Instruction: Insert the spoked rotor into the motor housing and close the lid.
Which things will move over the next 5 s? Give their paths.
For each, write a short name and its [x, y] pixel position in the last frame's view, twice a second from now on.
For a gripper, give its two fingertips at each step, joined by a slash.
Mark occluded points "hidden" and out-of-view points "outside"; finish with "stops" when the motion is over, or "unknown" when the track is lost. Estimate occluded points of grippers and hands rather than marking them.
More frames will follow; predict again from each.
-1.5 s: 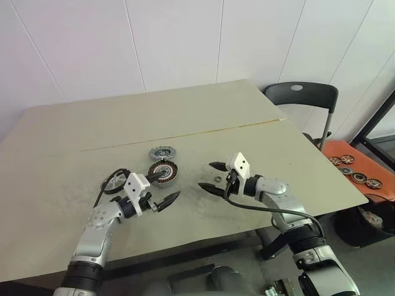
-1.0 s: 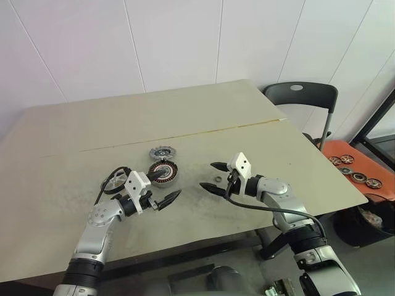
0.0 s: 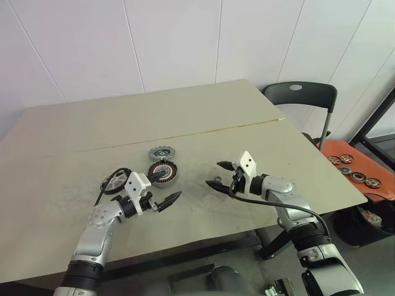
motor housing with copper coils: [163, 173] [162, 173] [162, 173] [162, 173] [161, 174] [159, 175] [165, 183] [172, 187] [178, 190] stops
round grey lid: [162, 153] [162, 153] [161, 153] [161, 153] [161, 153] [154, 154] [155, 164] [160, 167] [166, 169] stops
left gripper: [167, 172]/[182, 191] [154, 172]/[170, 190] [142, 172]/[158, 189] [133, 172]/[151, 189] [133, 173]/[152, 189] [134, 172]/[152, 189] [135, 170]/[153, 186] [138, 171]/[156, 187] [140, 172]/[158, 189] [148, 167]/[167, 183] [159, 157]/[176, 176]
right gripper: [217, 163]/[206, 181] [197, 165]/[189, 186] [177, 167]/[172, 190] [162, 170]/[159, 198] [164, 166]/[162, 190] [164, 164]/[163, 187] [170, 171]/[170, 196] [190, 167]/[188, 189] [210, 164]/[205, 182] [235, 175]/[226, 189] [236, 172]/[226, 186]

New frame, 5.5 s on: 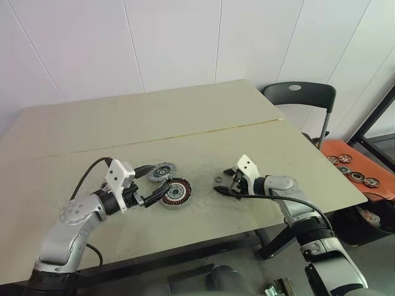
small metal ring: [218, 179] [219, 179] [218, 178] [179, 172] [178, 190] stops
left gripper: [156, 166]/[172, 186] [152, 173]/[168, 193] [144, 183]/[160, 200] [143, 186]/[157, 203] [143, 187]/[157, 204] [145, 185]/[160, 203] [147, 184]/[162, 202] stops
right gripper: [223, 171]/[214, 187] [218, 174]/[211, 185] [215, 173]/[212, 178] [179, 167]/[176, 174] [177, 186]/[175, 191] [176, 185]/[174, 191] [176, 184]/[174, 191] [173, 184]/[171, 192] [172, 180]/[170, 193] [174, 183]/[173, 187] [171, 189]/[169, 193]

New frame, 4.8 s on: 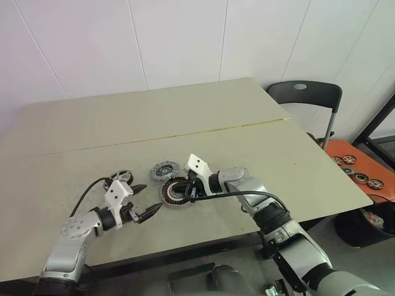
motor housing with copper coils: [177, 192] [177, 192] [177, 192] [178, 193] [177, 193] [177, 193] [183, 193] [190, 193] [193, 193] [195, 193] [197, 193]
round grey lid: [165, 171] [165, 171] [165, 171] [166, 172] [165, 172] [165, 172] [171, 172] [178, 171] [180, 171] [182, 171] [184, 171]
spoked rotor: [119, 181] [119, 181] [119, 181] [120, 181] [119, 183] [120, 182] [126, 180] [134, 179] [135, 178] [137, 178] [140, 177]
small metal ring: [177, 191] [177, 191] [177, 191] [178, 191] [177, 191] [177, 191] [183, 191] [190, 191] [193, 192] [195, 192] [197, 192]
left gripper: [147, 186]/[162, 203] [148, 187]/[164, 205] [148, 189]/[163, 206] [148, 189]/[163, 207] [149, 189]/[164, 206] [149, 188]/[165, 206] [150, 189]/[165, 206] [150, 189]/[165, 206] [148, 190]/[165, 205] [147, 191]/[164, 204] [146, 183]/[157, 190]
right gripper: [173, 185]/[172, 189] [168, 195]/[166, 200] [171, 189]/[170, 193] [175, 184]/[174, 187] [176, 182]/[175, 186] [174, 184]/[173, 187] [178, 183]/[178, 187] [187, 181]/[186, 185] [190, 177]/[189, 180] [193, 173]/[193, 175] [201, 173]/[201, 175]

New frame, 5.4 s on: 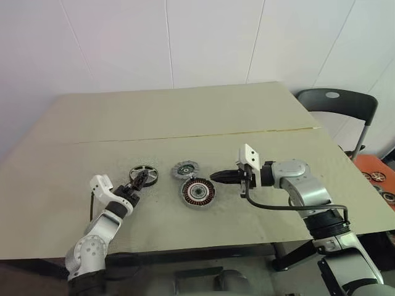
round grey lid: [186, 170] [188, 170] [187, 170] [186, 170] [186, 170] [186, 170] [186, 170] [186, 169] [191, 170] [197, 170] [198, 170]
spoked rotor: [143, 176] [146, 175] [172, 164] [192, 172] [203, 181] [202, 183] [200, 185] [194, 188] [195, 191] [196, 194] [196, 194]
left gripper: [144, 171]/[148, 172] [138, 169]/[141, 171] [162, 157]/[165, 161] [183, 163]/[185, 167] [194, 171]/[196, 174] [193, 172]/[195, 176] [192, 173]/[194, 176] [189, 170]/[191, 175] [192, 170]/[194, 174] [195, 170]/[198, 173] [186, 178]/[188, 181]
right gripper: [210, 176]/[210, 178] [216, 173]/[216, 175] [231, 186]/[231, 188] [233, 188]/[233, 189] [232, 185]/[232, 187] [232, 185]/[232, 187] [232, 185]/[232, 187] [231, 185]/[231, 187] [229, 186]/[229, 187] [227, 186]/[227, 188] [221, 188]/[221, 191]

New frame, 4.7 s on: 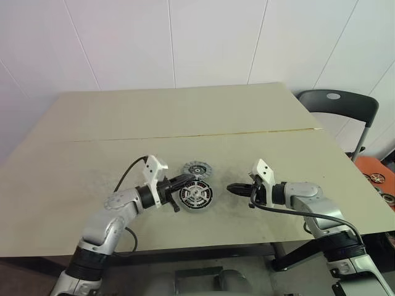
motor housing with copper coils: [196, 196] [197, 196] [197, 196] [196, 196] [195, 196] [194, 196] [192, 190] [193, 179] [195, 184] [200, 190] [195, 190]
round grey lid: [197, 170] [198, 170] [199, 170] [197, 170] [196, 170] [195, 170] [195, 167] [206, 173] [224, 188] [230, 192] [226, 188]
spoked rotor: [196, 194] [197, 194] [197, 194] [196, 194] [195, 194] [194, 194] [191, 187] [193, 178] [195, 182] [200, 189] [195, 188]
left gripper: [194, 175]/[196, 178] [180, 181]/[182, 183] [167, 186]/[168, 188] [160, 188]/[161, 190] [161, 186]/[162, 187] [163, 188]/[164, 190] [165, 190]/[166, 192] [165, 189]/[166, 191] [167, 192]/[168, 194] [167, 197]/[169, 199] [169, 194]/[170, 196]
right gripper: [226, 187]/[226, 189] [217, 188]/[218, 193] [208, 189]/[210, 197] [209, 183]/[216, 206] [200, 180]/[210, 206] [200, 182]/[211, 207] [202, 181]/[211, 197] [201, 179]/[209, 192] [203, 181]/[210, 197] [208, 189]/[213, 205] [203, 197]/[213, 215]

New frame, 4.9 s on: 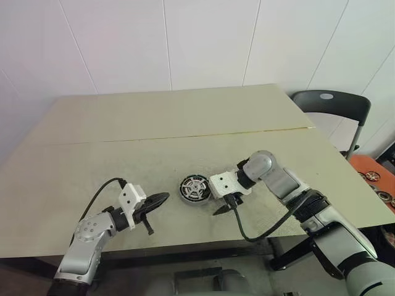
round grey lid: [226, 188] [227, 188] [227, 188] [226, 184] [223, 177] [217, 170] [211, 174] [205, 177] [202, 183] [200, 188] [199, 188]
left gripper: [169, 193]/[170, 195] [170, 197]/[172, 199] [172, 201]/[173, 203] [173, 202]/[174, 204] [174, 201]/[175, 203] [175, 199]/[175, 201] [174, 199]/[175, 201] [174, 198]/[175, 200] [174, 198]/[176, 200] [174, 198]/[175, 200] [170, 197]/[171, 199]
right gripper: [202, 196]/[212, 215] [210, 200]/[216, 212] [217, 204]/[219, 208] [218, 195]/[218, 198] [216, 179]/[214, 184] [209, 166]/[208, 173] [211, 168]/[209, 177] [213, 169]/[210, 181] [213, 173]/[210, 187] [211, 187]/[208, 203] [205, 179]/[199, 198]

